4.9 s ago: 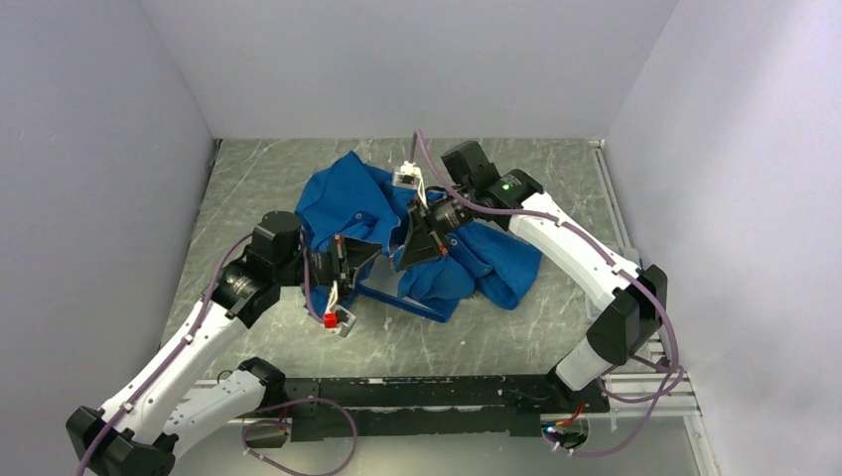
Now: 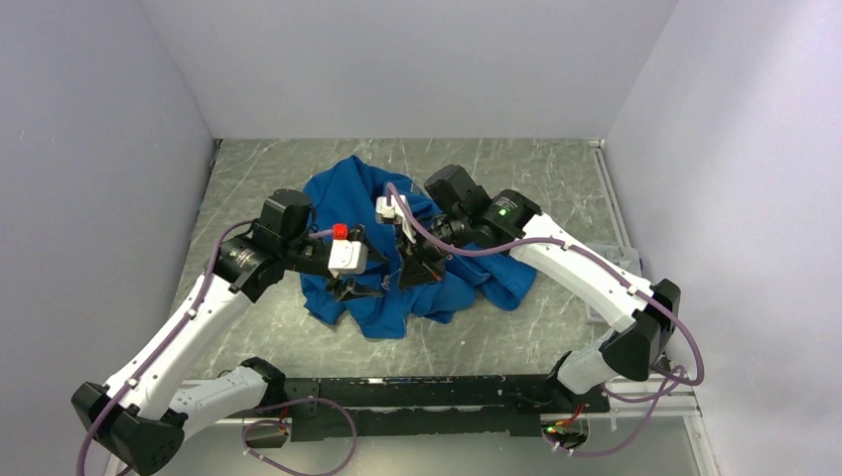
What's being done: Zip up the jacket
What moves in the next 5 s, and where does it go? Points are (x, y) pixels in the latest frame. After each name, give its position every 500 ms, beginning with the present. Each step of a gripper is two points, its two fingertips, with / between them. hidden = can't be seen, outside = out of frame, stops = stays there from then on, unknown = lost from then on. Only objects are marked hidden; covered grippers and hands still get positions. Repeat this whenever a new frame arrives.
robot's left gripper: (388, 263)/(384, 293) (391, 275)/(388, 289) (392, 270)/(390, 284) (391, 278)/(391, 278) (396, 267)/(396, 267) (397, 264)/(397, 264) (397, 256)/(397, 256) (395, 247)/(395, 266) (391, 249)/(390, 277) (389, 294)/(381, 320) (399, 314)/(387, 338)
robot's right gripper: (398, 286)/(398, 285) (397, 284)/(397, 283) (394, 283)/(394, 282) (397, 286)/(397, 285) (392, 292)/(395, 274) (390, 274)/(396, 258) (391, 260)/(392, 252) (412, 250)/(412, 250) (420, 286)/(420, 286) (432, 294)/(432, 294) (446, 298)/(447, 298)

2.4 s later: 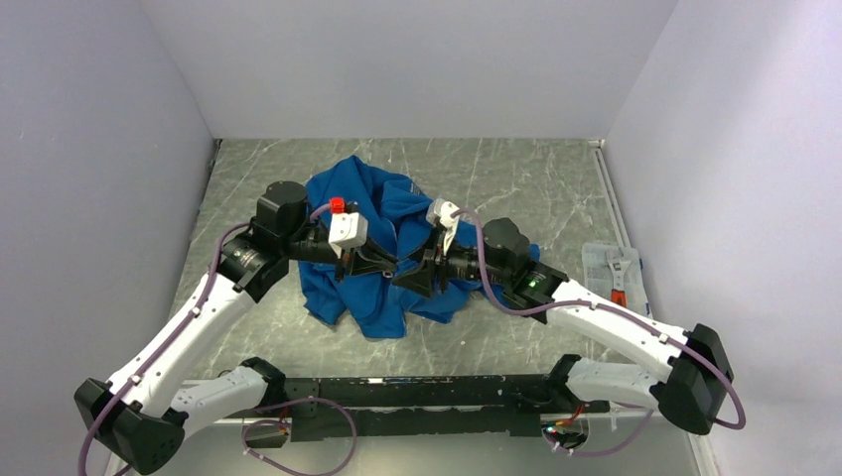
robot's left gripper: (397, 265)/(397, 265) (397, 256)/(397, 256) (396, 247)/(396, 263) (391, 248)/(390, 276) (388, 283)/(382, 310) (398, 315)/(386, 339) (404, 319)/(392, 340) (401, 318)/(391, 337) (395, 318)/(385, 337) (401, 305)/(393, 325) (399, 317)/(390, 337)
robot's right gripper: (392, 279)/(398, 262) (391, 260)/(392, 251) (408, 254)/(408, 254) (422, 275)/(422, 274) (426, 291)/(427, 291) (446, 297)/(447, 297) stops

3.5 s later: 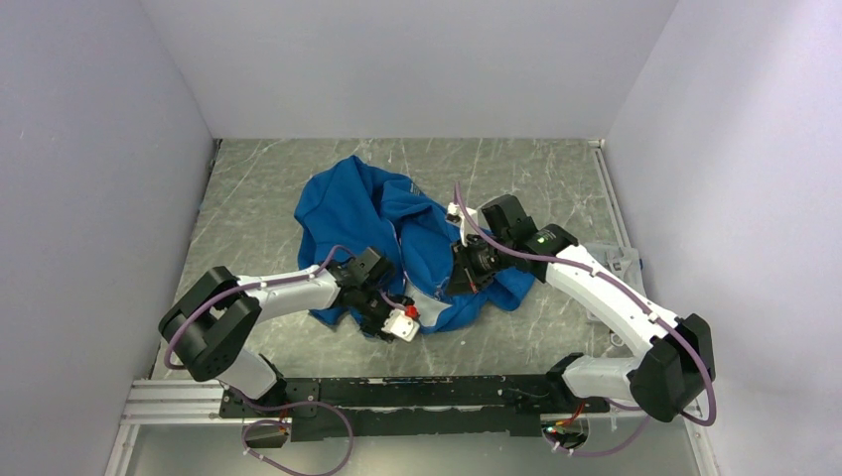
robot's left gripper: (402, 318)/(391, 337) (395, 318)/(385, 337) (402, 304)/(394, 324) (399, 317)/(390, 337) (396, 318)/(389, 332) (396, 325)/(393, 329) (387, 303)/(387, 303) (340, 158)/(340, 158) (362, 223)/(362, 223) (366, 238)/(366, 238) (371, 242)/(371, 242)
robot's right gripper: (447, 292)/(447, 291) (447, 292)/(447, 291) (446, 292)/(447, 292) (447, 292)/(447, 291) (447, 291)/(448, 290) (447, 291)/(448, 291) (443, 288)/(443, 287) (427, 186)/(428, 186) (397, 264)/(397, 264) (396, 266)/(396, 265) (391, 260)/(391, 260)

